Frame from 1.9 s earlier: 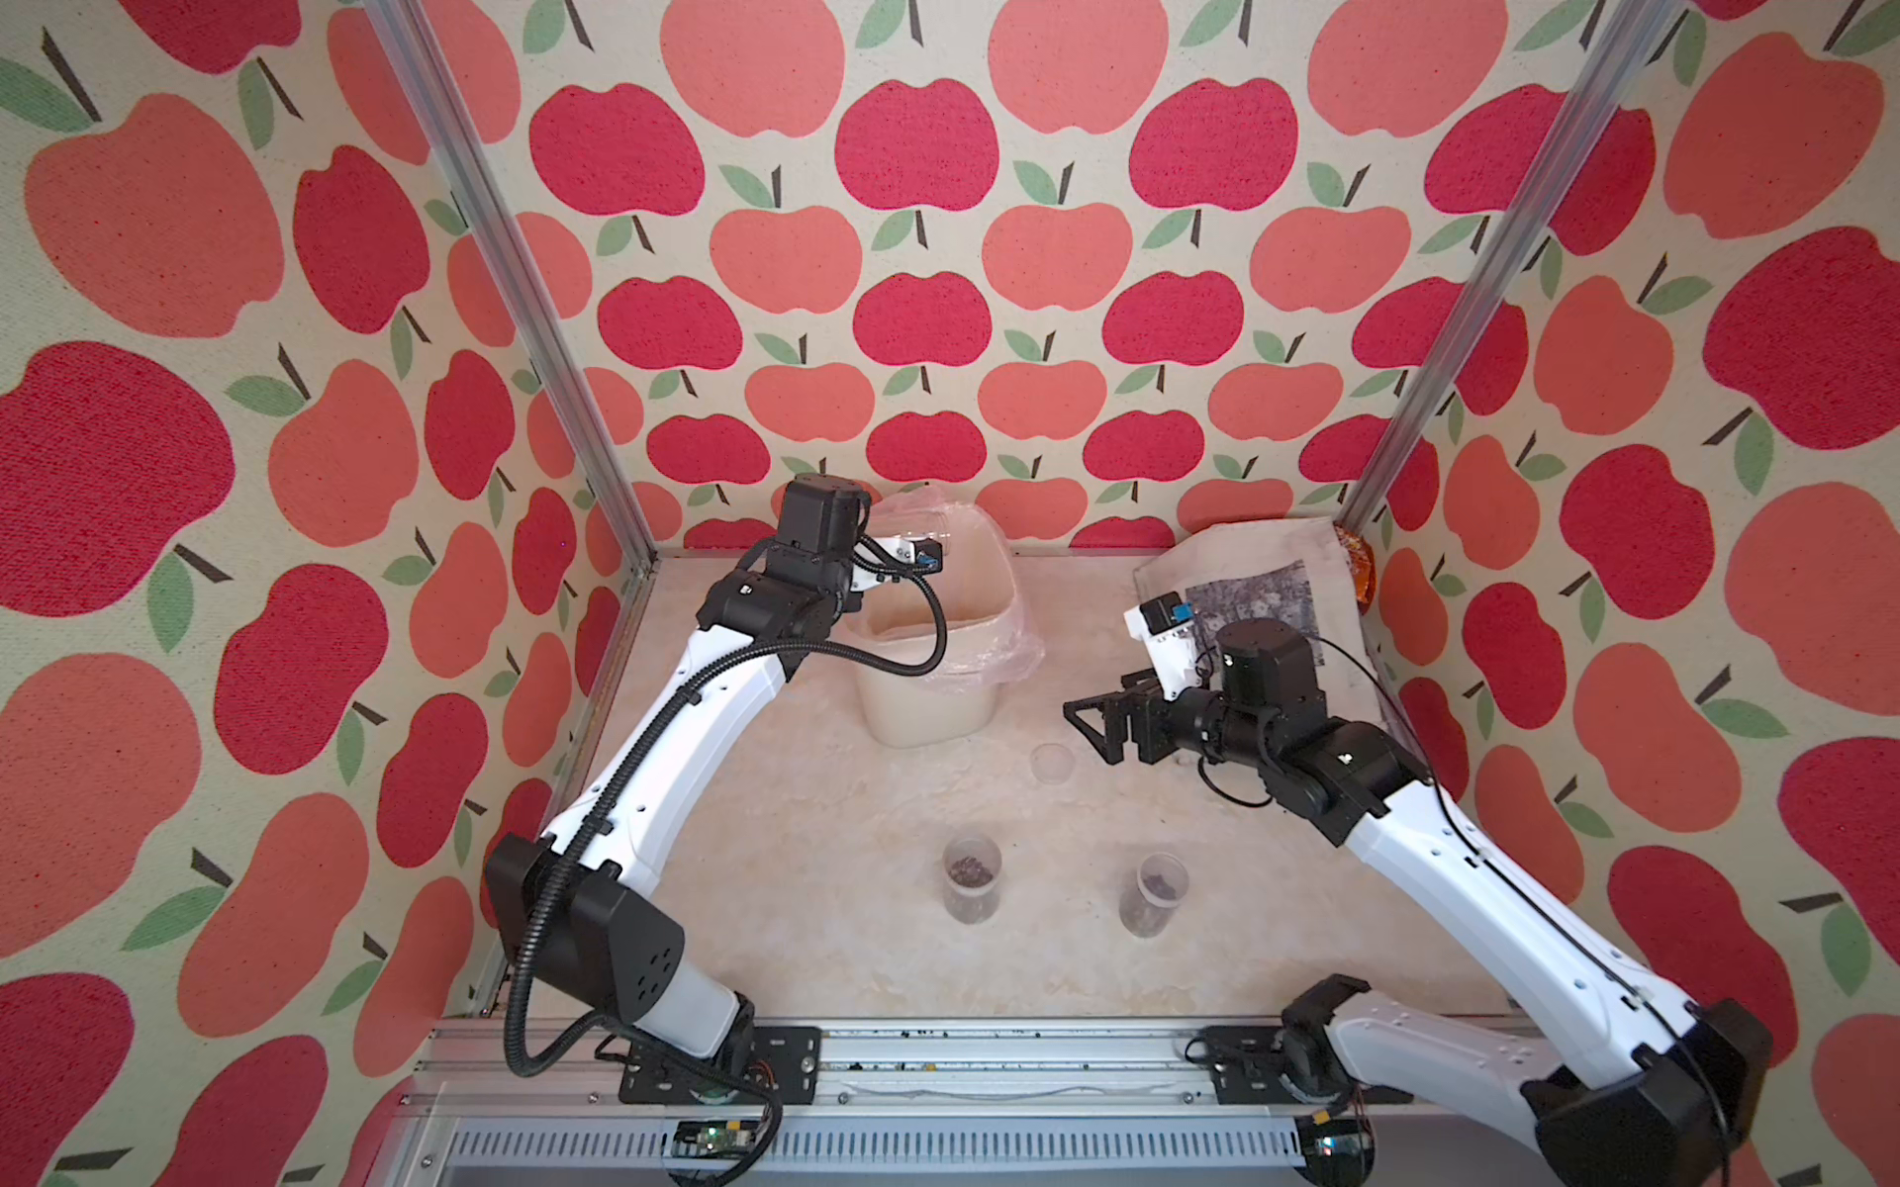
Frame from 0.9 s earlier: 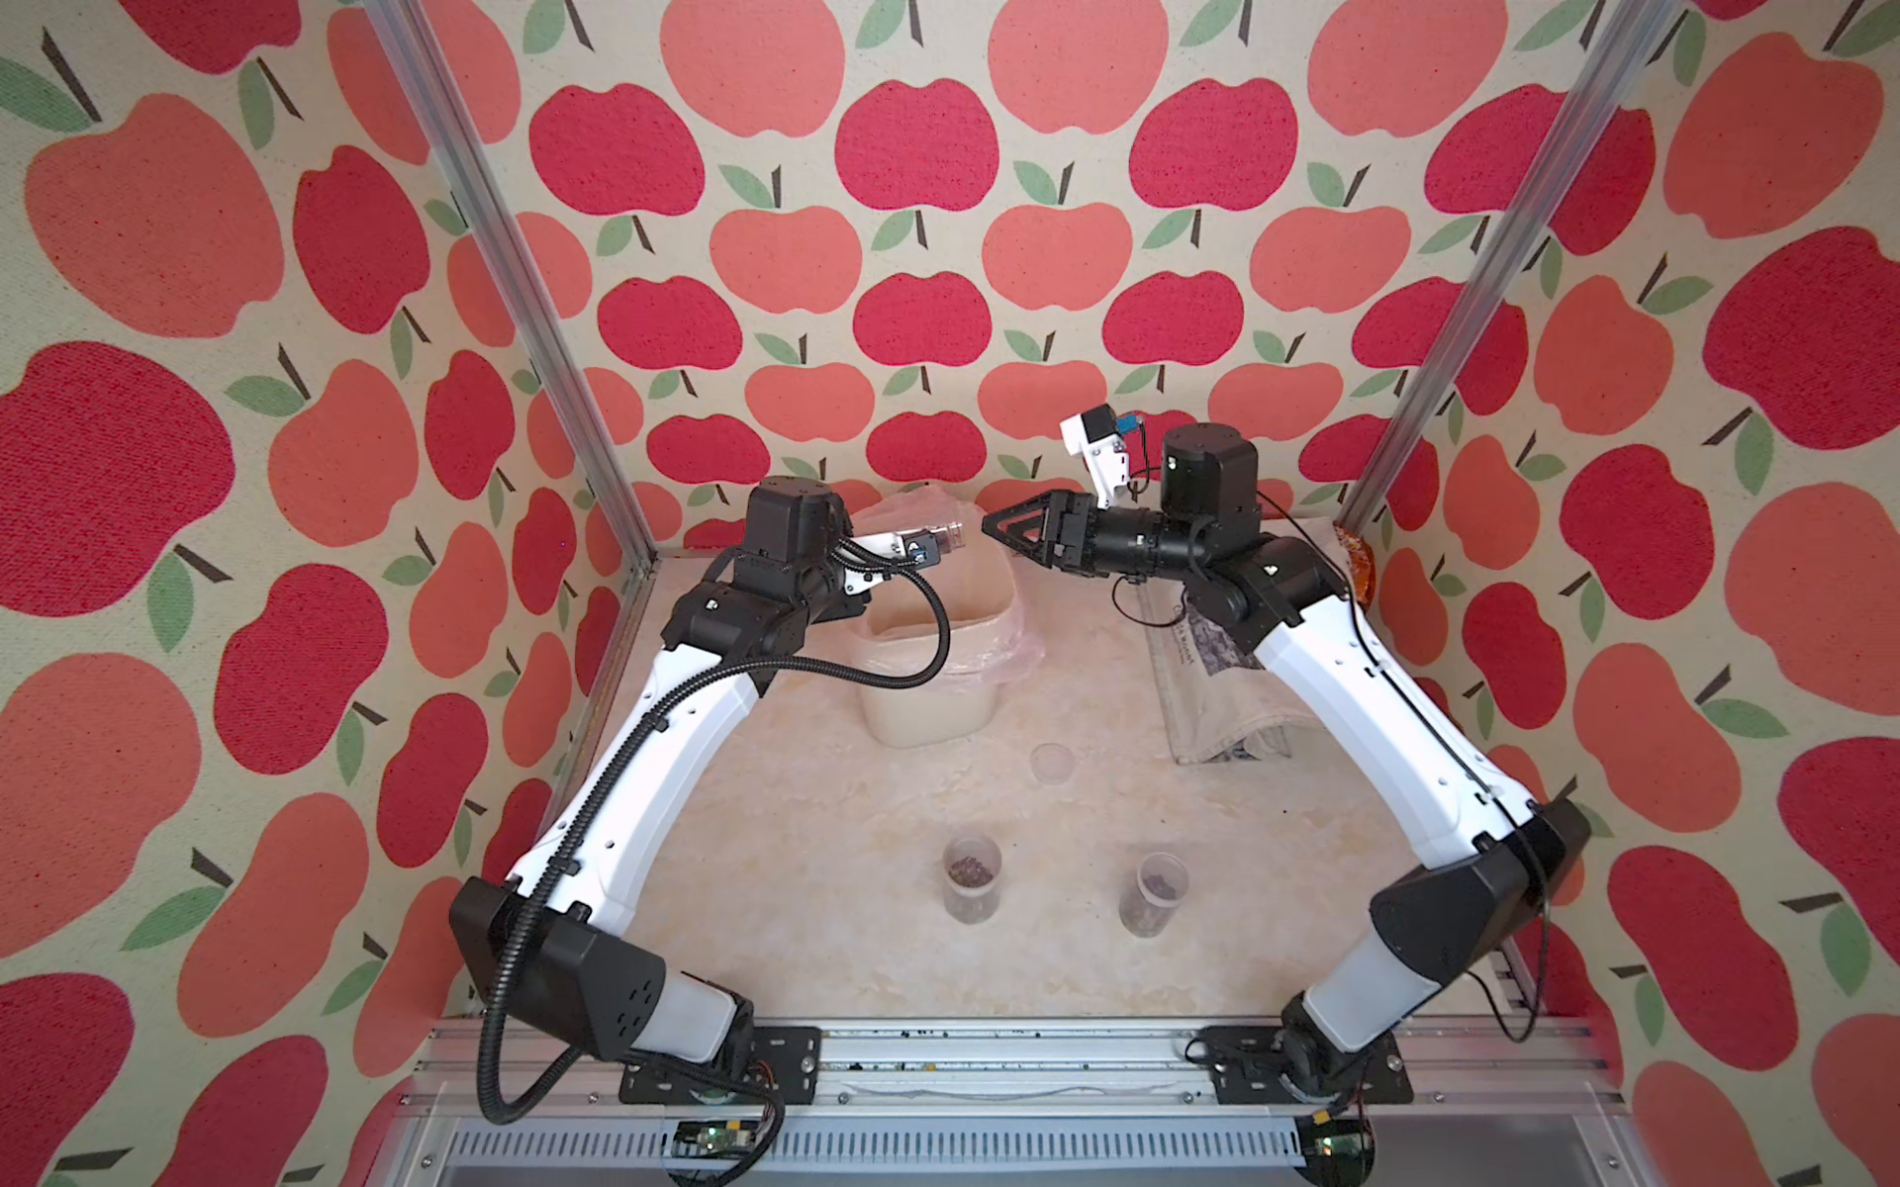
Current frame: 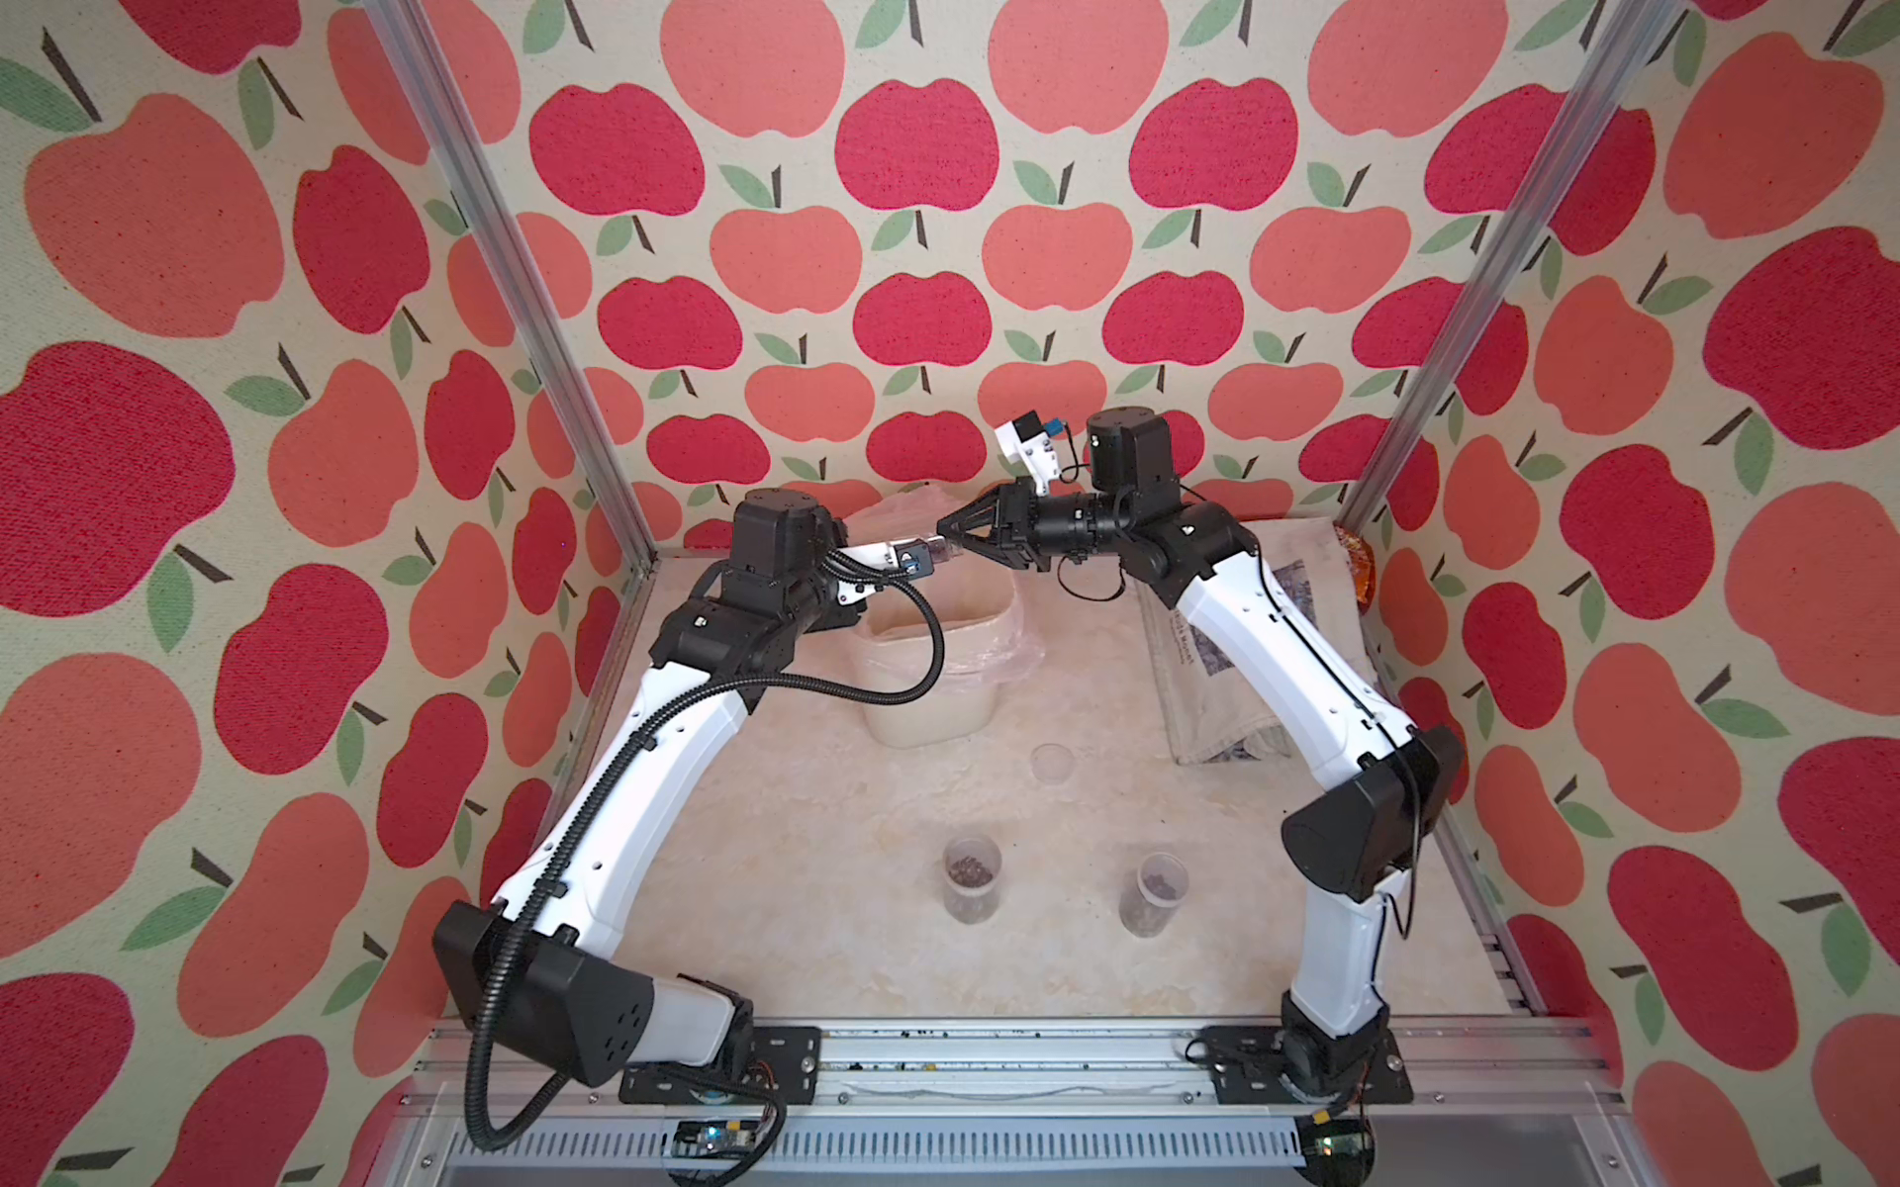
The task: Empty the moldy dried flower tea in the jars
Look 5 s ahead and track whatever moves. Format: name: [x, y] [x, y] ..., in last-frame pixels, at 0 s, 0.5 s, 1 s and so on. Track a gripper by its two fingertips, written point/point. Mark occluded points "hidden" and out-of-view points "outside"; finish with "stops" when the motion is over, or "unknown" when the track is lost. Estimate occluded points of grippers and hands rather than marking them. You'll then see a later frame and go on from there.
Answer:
clear plastic tea jar: [897, 555] [894, 555] [894, 555] [890, 553] [882, 547] [877, 532] [878, 518] [872, 508] [870, 502] [852, 517] [852, 520]
robot's left gripper: [842, 528]/[855, 573] [839, 534]/[853, 579] [840, 534]/[855, 579] [834, 530]/[853, 584] [815, 518]/[851, 595] [770, 522]/[851, 590] [719, 527]/[805, 516] [735, 562]/[767, 502] [772, 551]/[782, 484] [782, 523]/[784, 476] [784, 515]/[785, 478]
robot's right gripper: [936, 528]/[945, 536] [933, 526]/[935, 527] [935, 525]/[936, 527] [936, 525]/[936, 527] [940, 518]/[940, 520] [944, 508]/[945, 510] [948, 500]/[948, 502] [951, 488]/[951, 490] [943, 488]/[943, 490] [922, 506]/[922, 508] [927, 512]/[927, 514]

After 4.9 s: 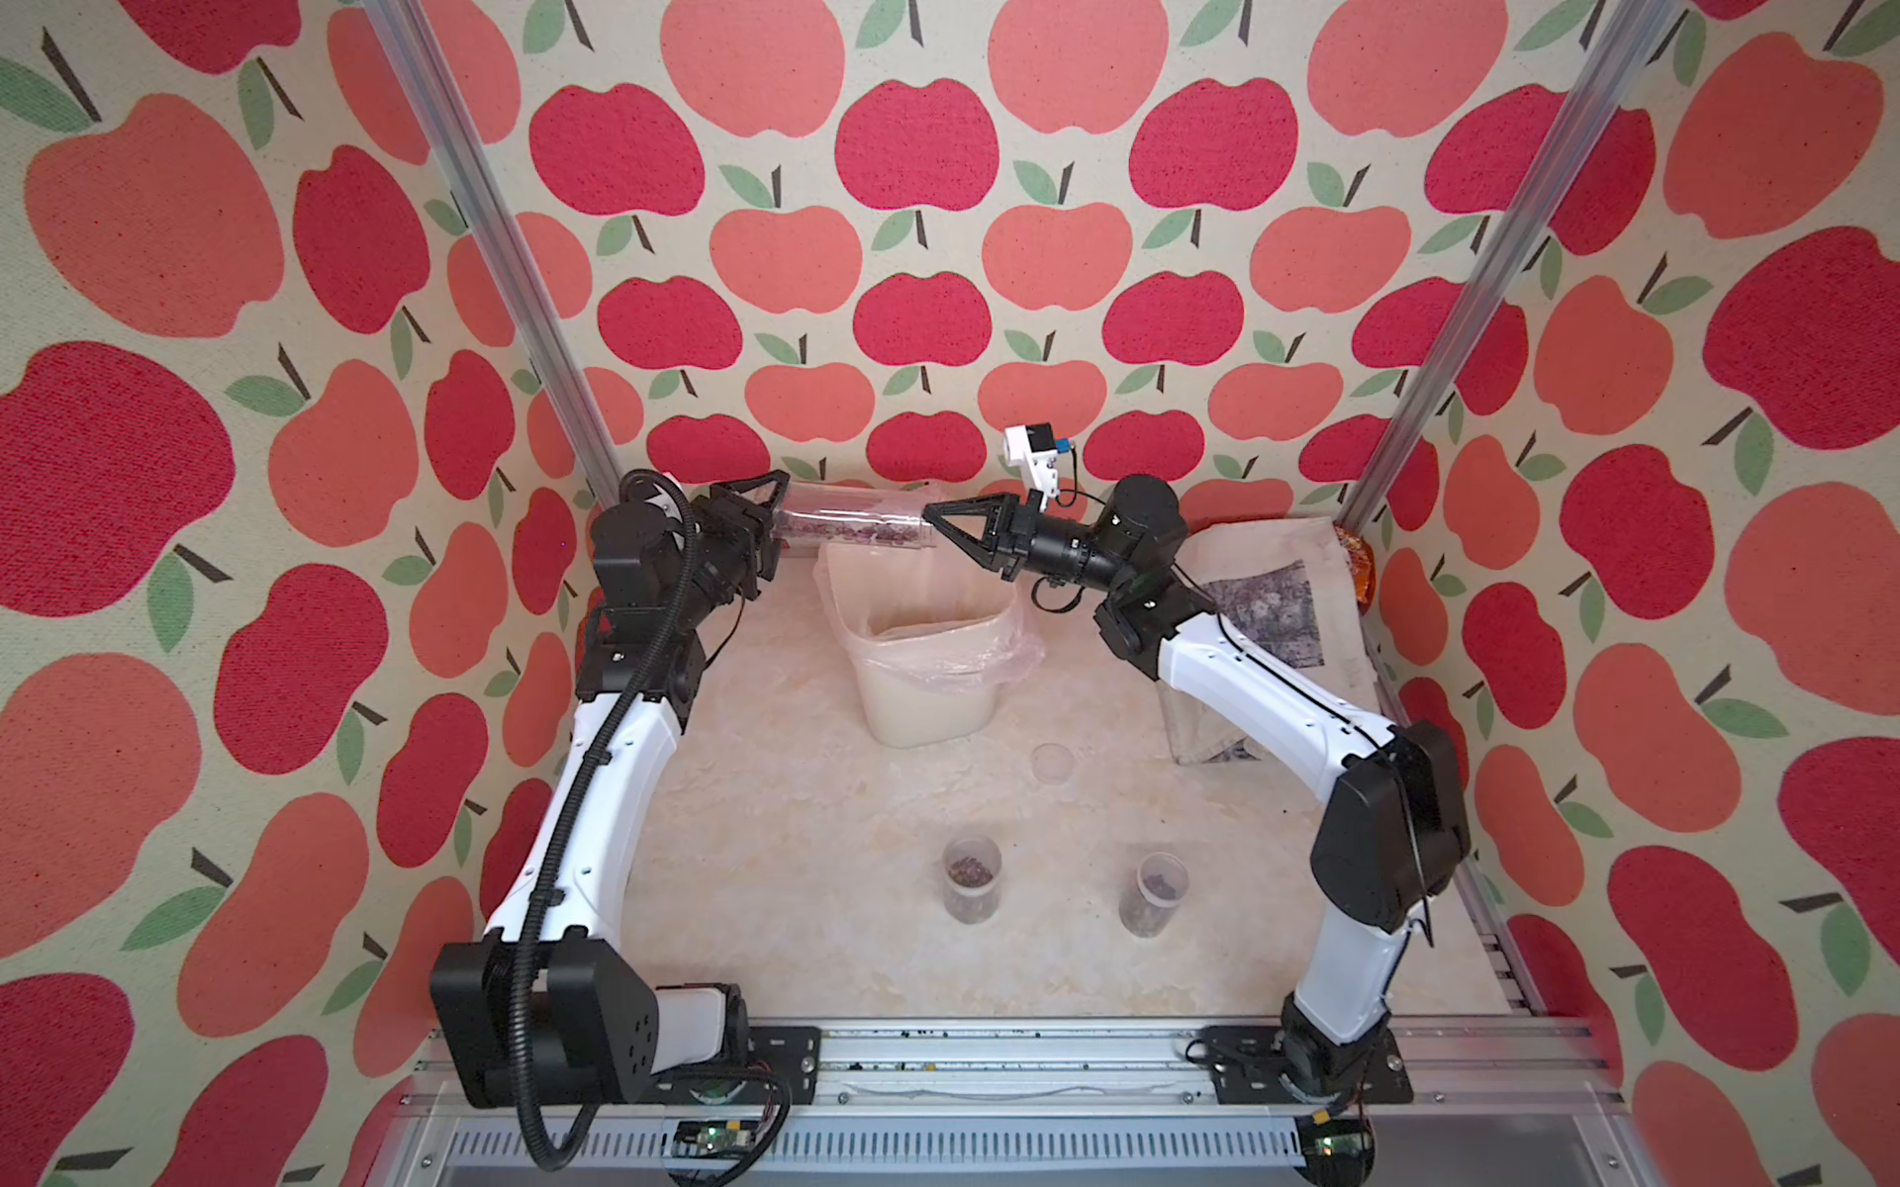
clear plastic tea jar: [852, 519] [852, 522] [857, 532] [862, 542] [867, 552] [882, 558] [911, 564] [911, 567] [904, 565] stops
robot's left gripper: [784, 513]/[784, 476] [782, 519]/[782, 483] [774, 506]/[786, 473] [778, 507]/[802, 478] [820, 488]/[862, 477] [846, 497]/[891, 498] [893, 508]/[939, 513] [883, 490]/[930, 496] [878, 498]/[925, 503] [858, 501]/[904, 500] [845, 507]/[889, 501]
robot's right gripper: [926, 511]/[926, 513] [935, 506]/[936, 518] [981, 519]/[991, 539] [1027, 560]/[1054, 574] [1049, 605]/[1087, 609] [1061, 622]/[1102, 622] [1071, 632]/[1111, 631] stops

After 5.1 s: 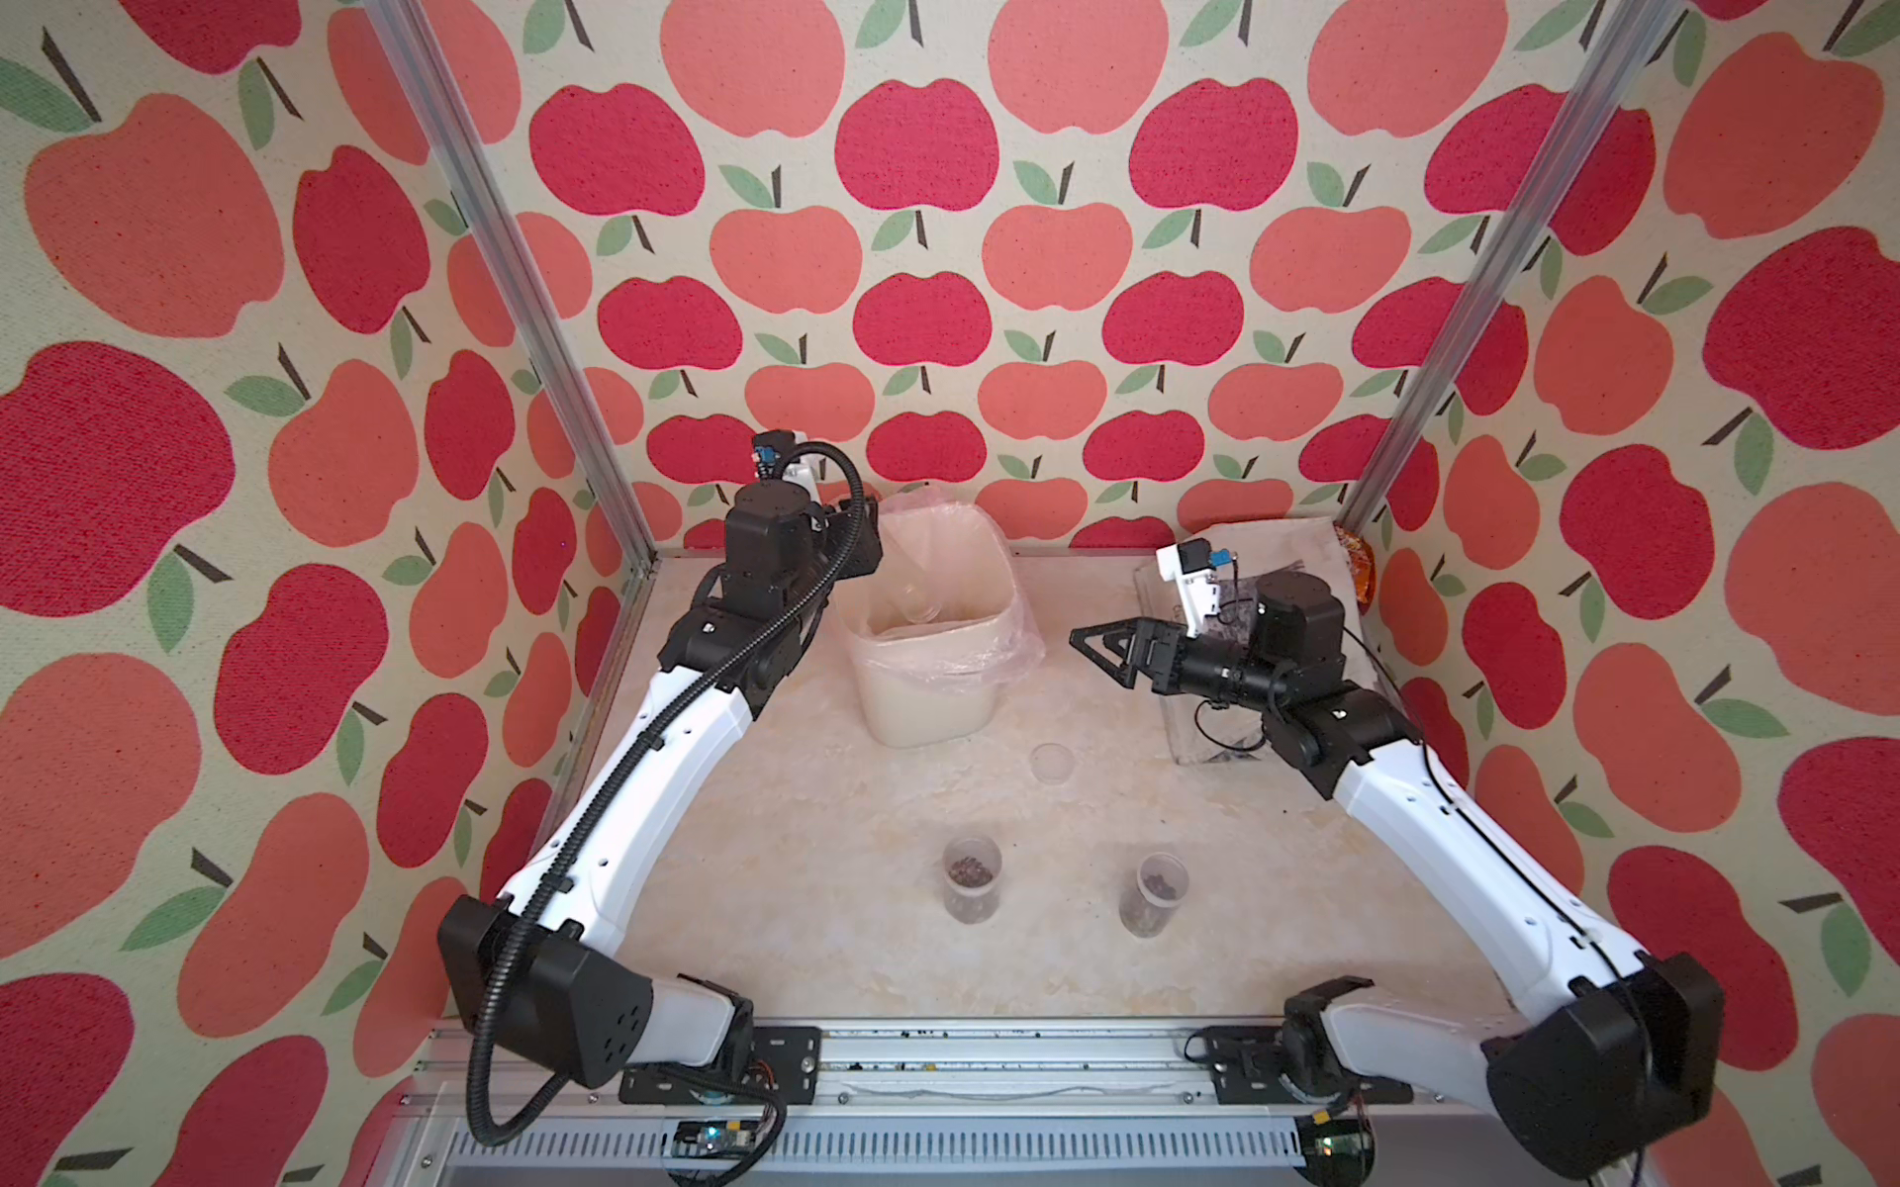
clear plastic tea jar: [888, 570] [888, 549] [909, 554] [911, 557] [911, 560] [926, 567] [950, 577] [988, 602] [1022, 662] [1045, 721] [1069, 780]
robot's left gripper: [831, 510]/[874, 501] [791, 508]/[820, 485] [822, 534]/[833, 506] [835, 535]/[842, 507] [840, 538]/[846, 510] [840, 538]/[845, 508] [826, 562]/[852, 515] [838, 601]/[902, 584] [873, 707]/[945, 724] [910, 757]/[979, 782] [891, 751]/[962, 774]
robot's right gripper: [1073, 636]/[1105, 640] [1056, 585]/[1076, 599] [1010, 561]/[1026, 580] [977, 553]/[989, 576] [952, 544]/[955, 563] [951, 542]/[953, 559] [964, 550]/[967, 565] [1042, 584]/[1057, 587] [1085, 673]/[1116, 666] [1085, 733]/[1121, 718] [1059, 761]/[1095, 741]

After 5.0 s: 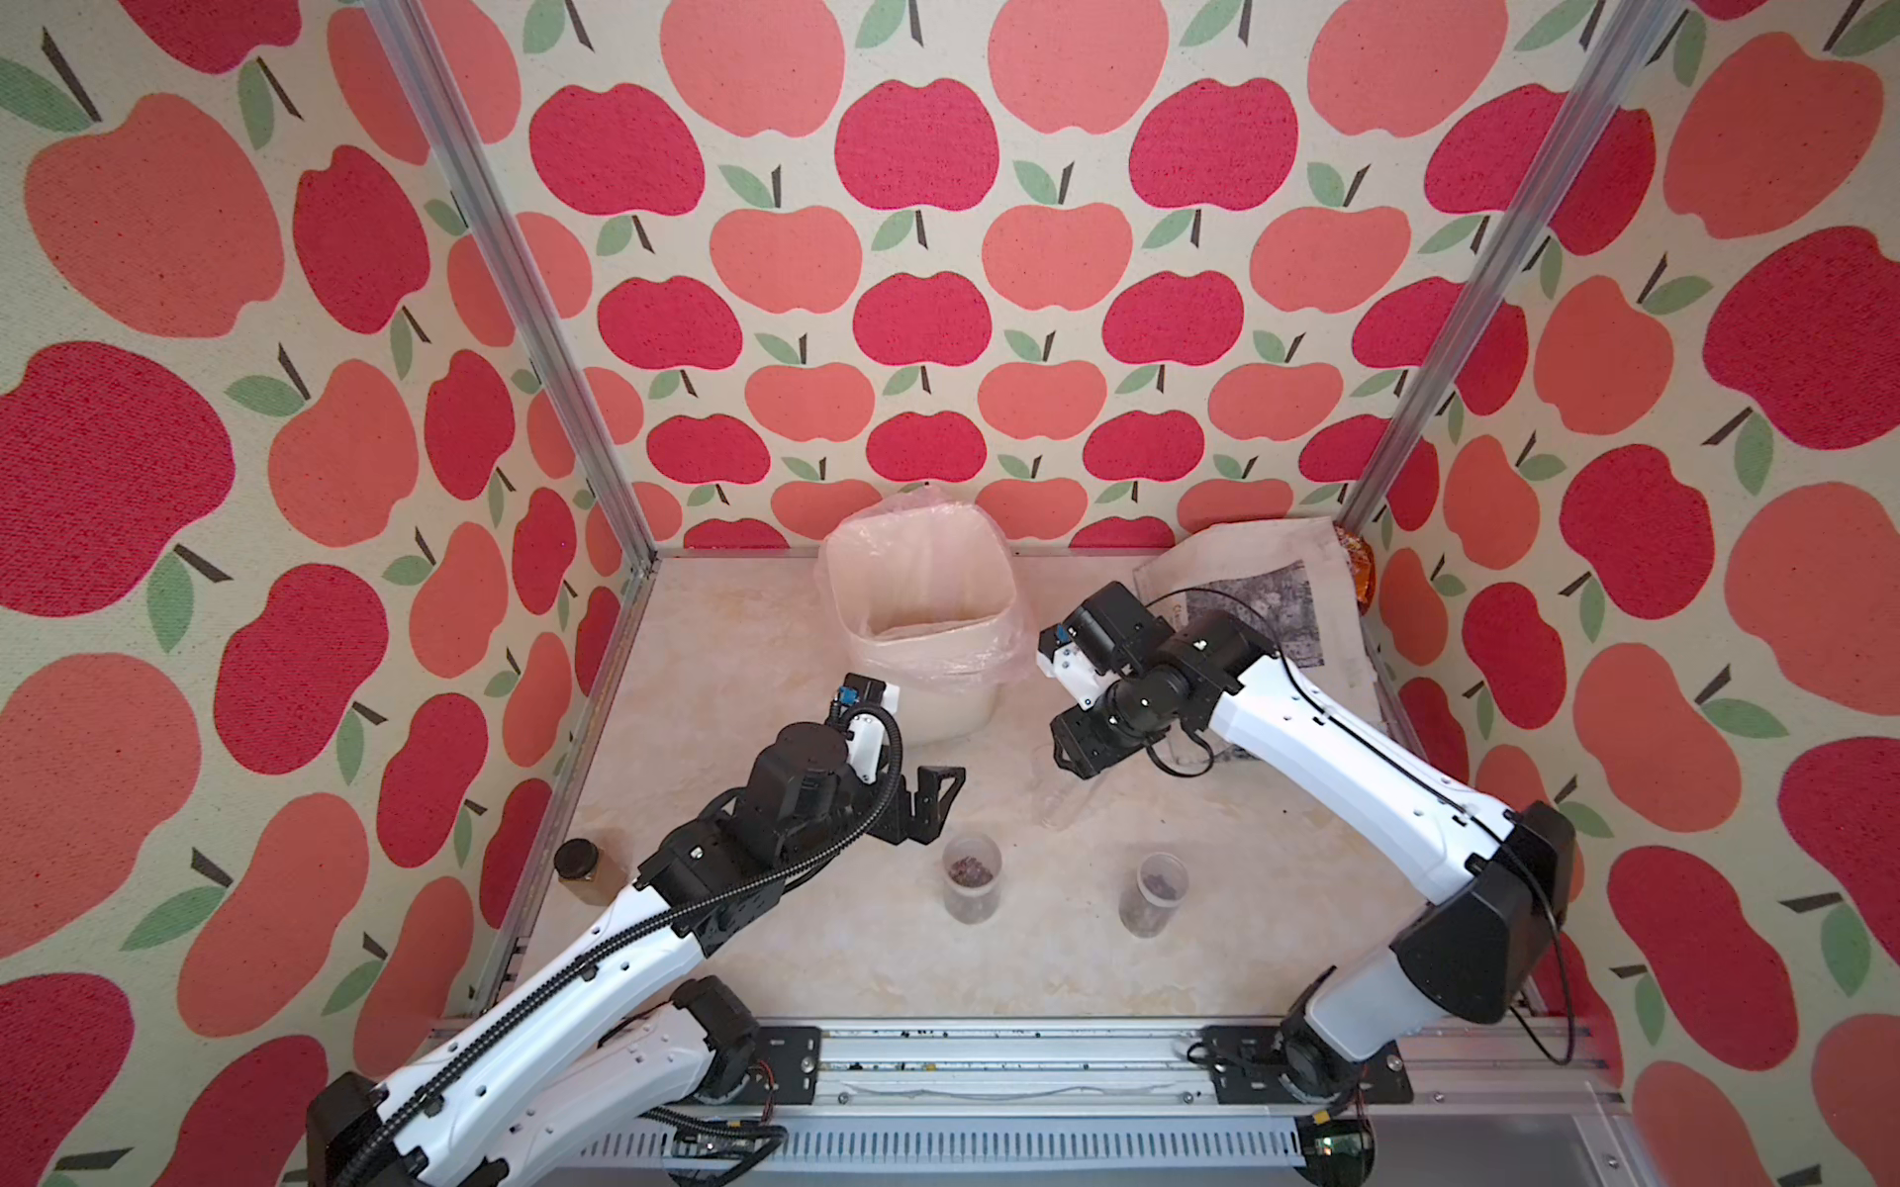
lidded clear jar of flower tea: [971, 878] [971, 878] [971, 878] [971, 878] [971, 878] [971, 878] [971, 878] [972, 876] [973, 874] [975, 860] [984, 815]
robot's left gripper: [891, 751]/[962, 774] [876, 753]/[948, 772] [876, 755]/[947, 774] [875, 754]/[947, 774] [870, 755]/[942, 773] [826, 756]/[898, 750] [815, 768]/[887, 756] [804, 775]/[876, 761] [800, 782]/[871, 767] [803, 780]/[872, 765] [837, 736]/[901, 747]
robot's right gripper: [1059, 761]/[1095, 741] [1055, 777]/[1091, 755] [1047, 785]/[1081, 761] [1035, 794]/[1084, 760] [1034, 750]/[1091, 708] [999, 834]/[1029, 752] [967, 902]/[974, 814] [964, 902]/[971, 827] [965, 891]/[972, 835] [964, 872]/[975, 816] [1004, 759]/[1035, 719]

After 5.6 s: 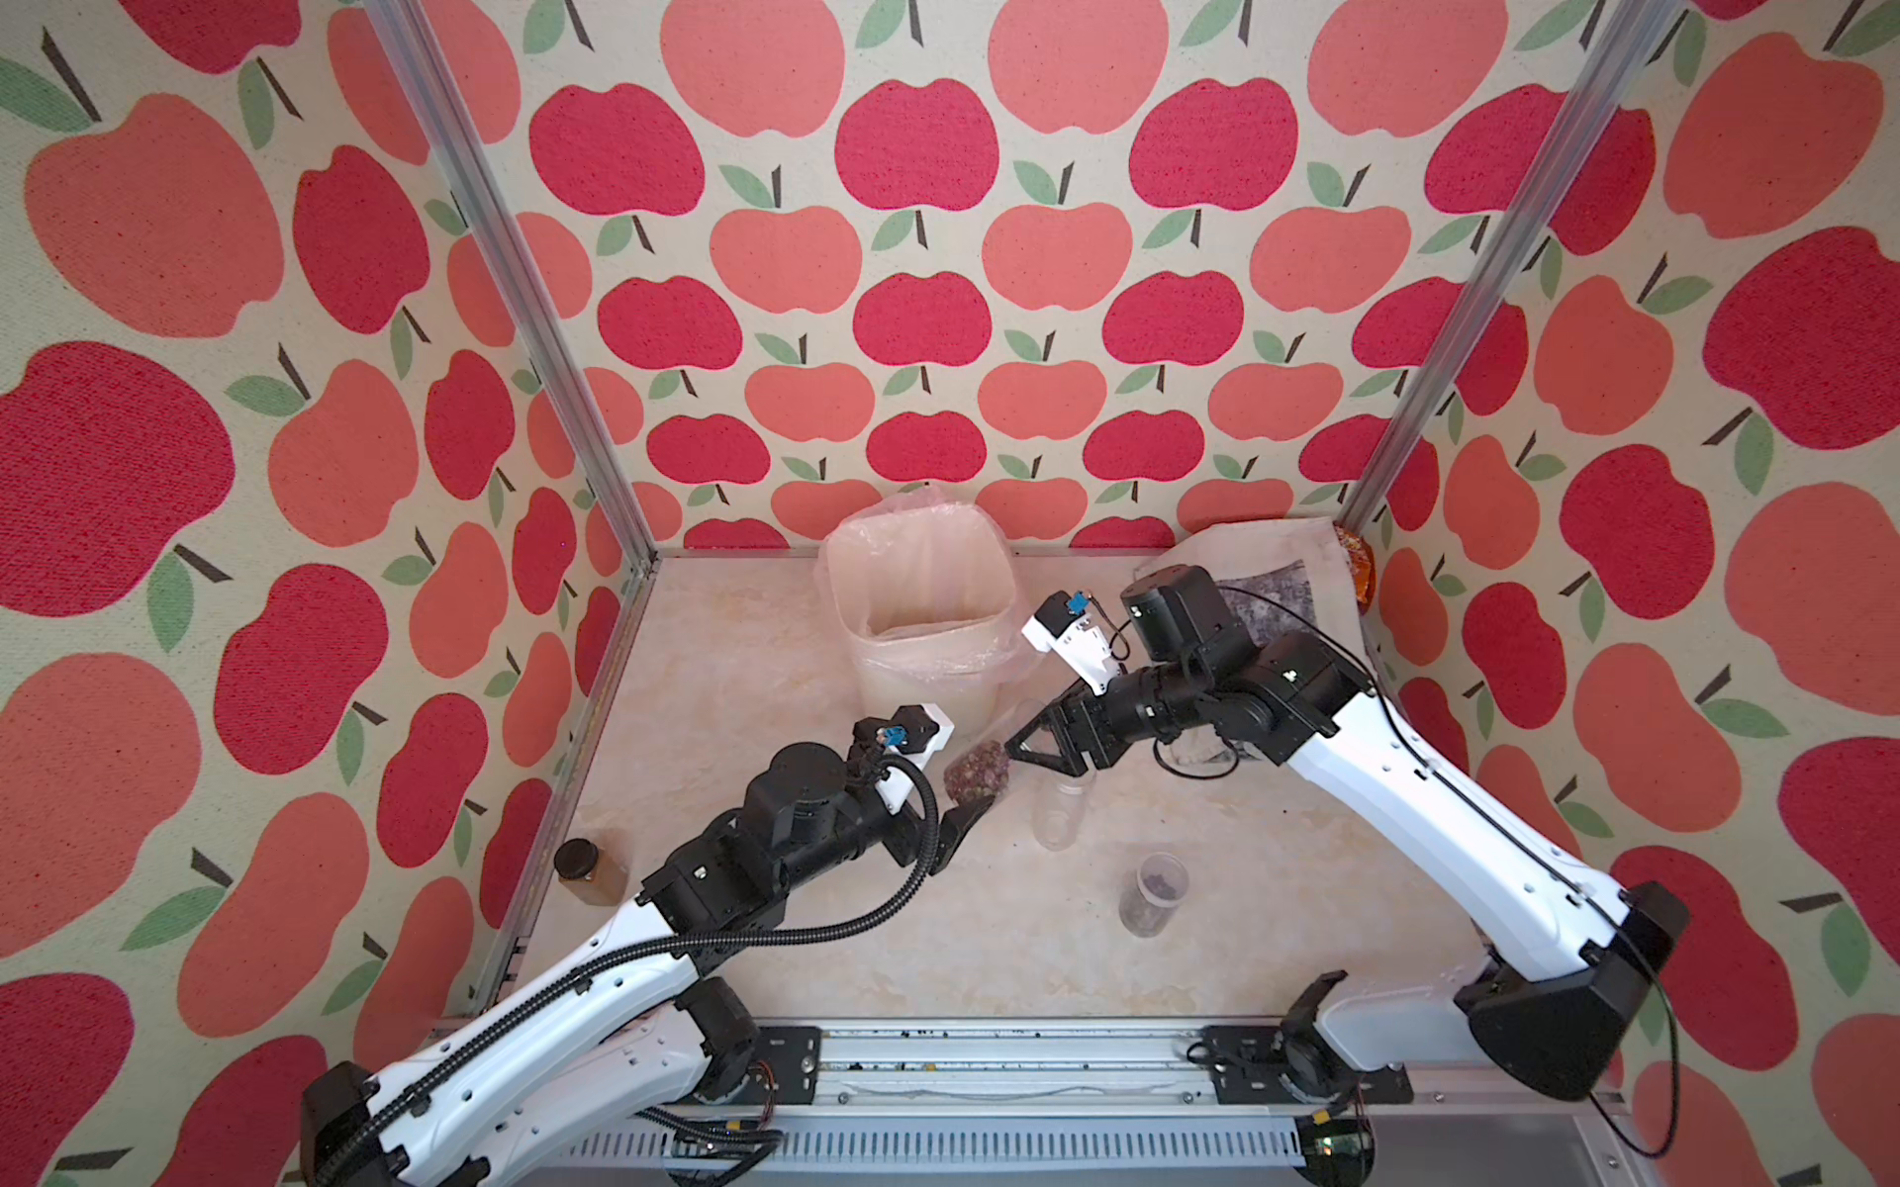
lidded clear jar of flower tea: [994, 760] [989, 760] [980, 757] [971, 745] [966, 737] [965, 733] [965, 736] [968, 758] [968, 769] [954, 732] [955, 712]
robot's left gripper: [930, 730]/[991, 799] [948, 738]/[995, 807] [960, 751]/[992, 804] [946, 734]/[981, 786] [946, 712]/[977, 764] [944, 708]/[975, 758] [943, 711]/[975, 762] [952, 758]/[974, 813] [958, 781]/[972, 833] [933, 717]/[965, 771] [919, 695]/[953, 747]
robot's right gripper: [1009, 750]/[1039, 725] [1002, 751]/[1028, 729] [994, 748]/[1019, 729] [1008, 721]/[1044, 704] [1022, 701]/[1063, 696] [1007, 716]/[1042, 713] [1003, 720]/[1031, 716] [995, 763]/[993, 708] [999, 780]/[984, 717] [988, 687]/[1029, 639] [979, 688]/[1028, 682]

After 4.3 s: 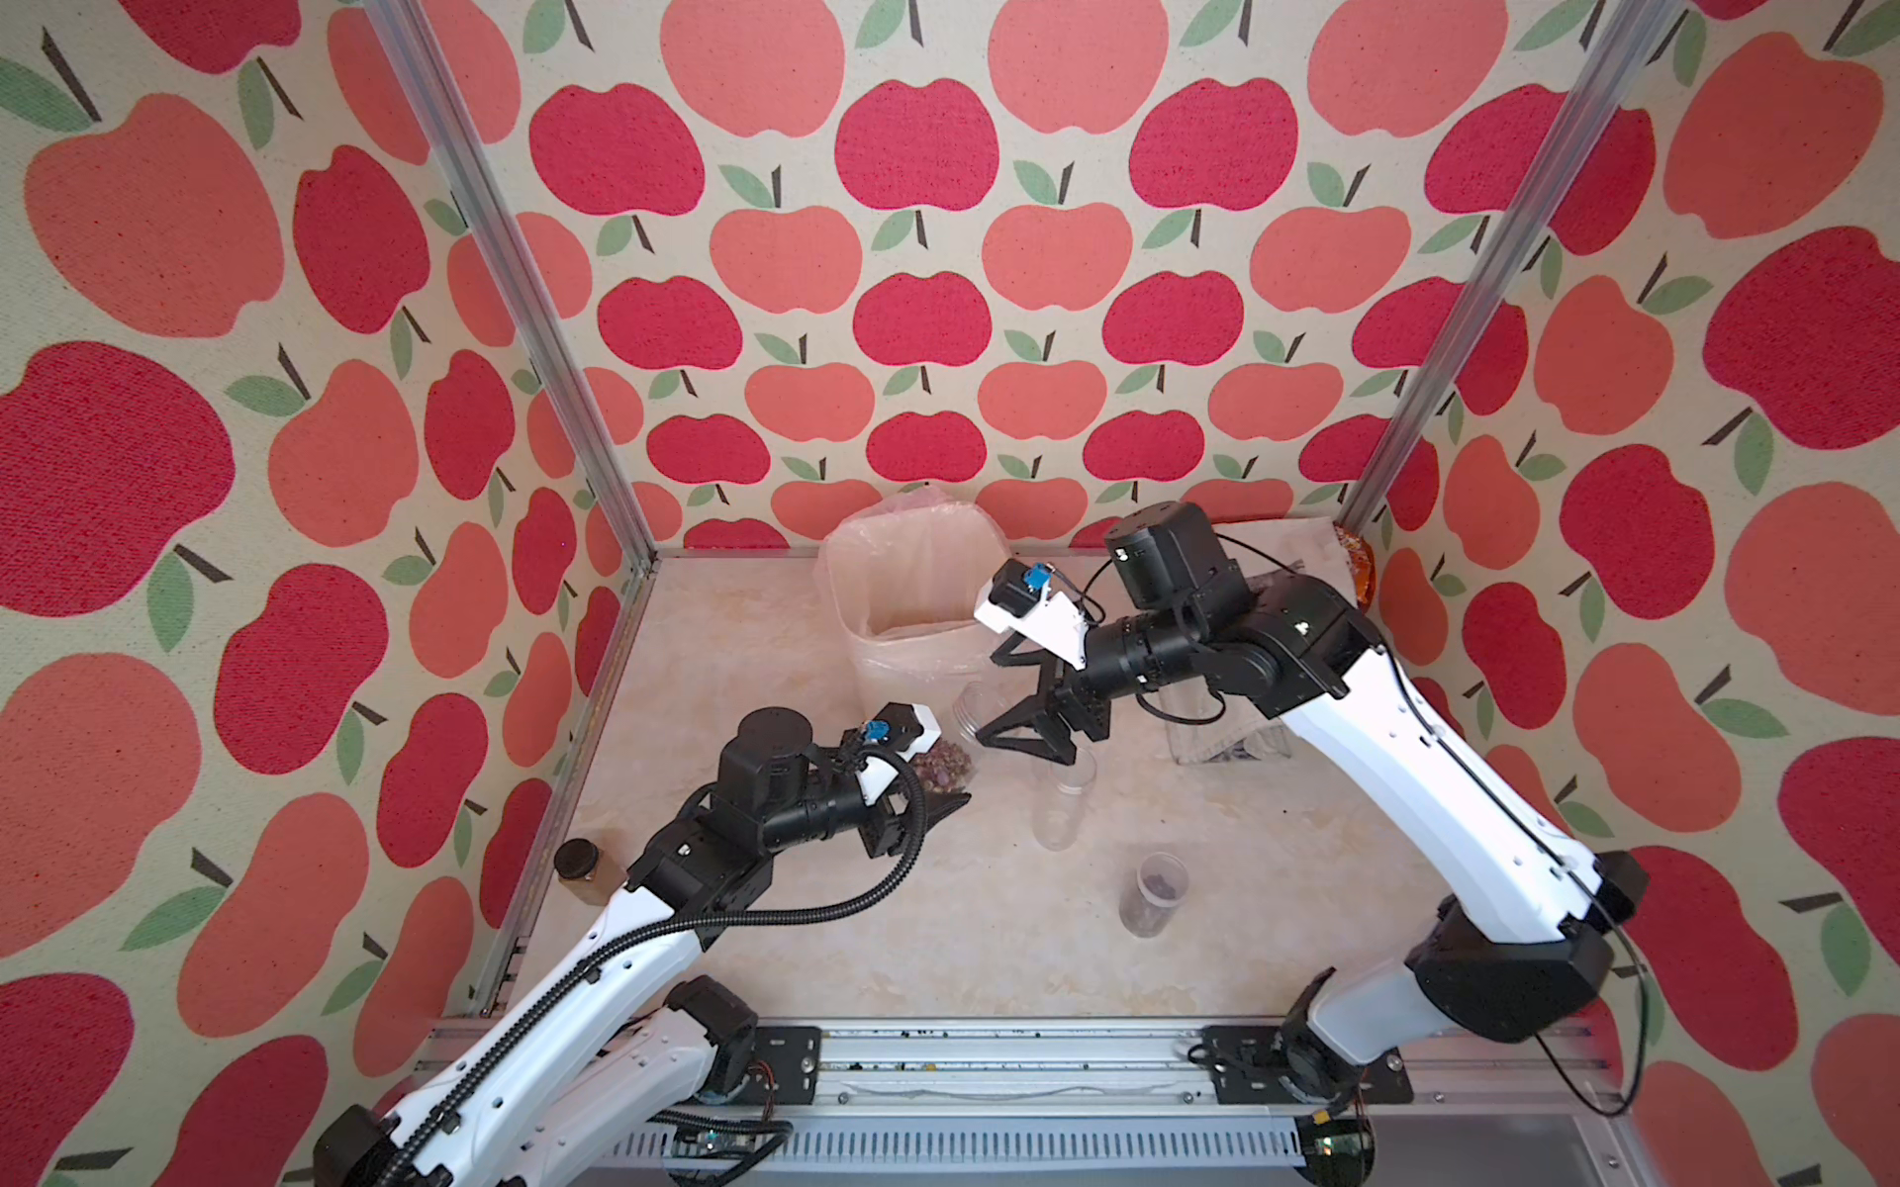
lidded clear jar of flower tea: [953, 745] [956, 712] [953, 712] [950, 718] [958, 747] [953, 749] [937, 730] [932, 712] [932, 702] [935, 714] [952, 745]
robot's left gripper: [939, 743]/[967, 796] [926, 696]/[960, 750] [917, 694]/[952, 746] [920, 693]/[955, 744] [945, 738]/[966, 796] [954, 767]/[965, 824] [913, 715]/[944, 767] [905, 687]/[940, 736] [906, 686]/[940, 736] [906, 692]/[941, 742] [944, 746]/[962, 804]
robot's right gripper: [980, 738]/[996, 662] [981, 683]/[1033, 671] [975, 693]/[1021, 688] [969, 708]/[1003, 702] [984, 761]/[986, 702] [996, 778]/[981, 715] [979, 746]/[1001, 660] [986, 689]/[1044, 674] [962, 689]/[1017, 682] [960, 698]/[993, 687] [990, 759]/[986, 696]

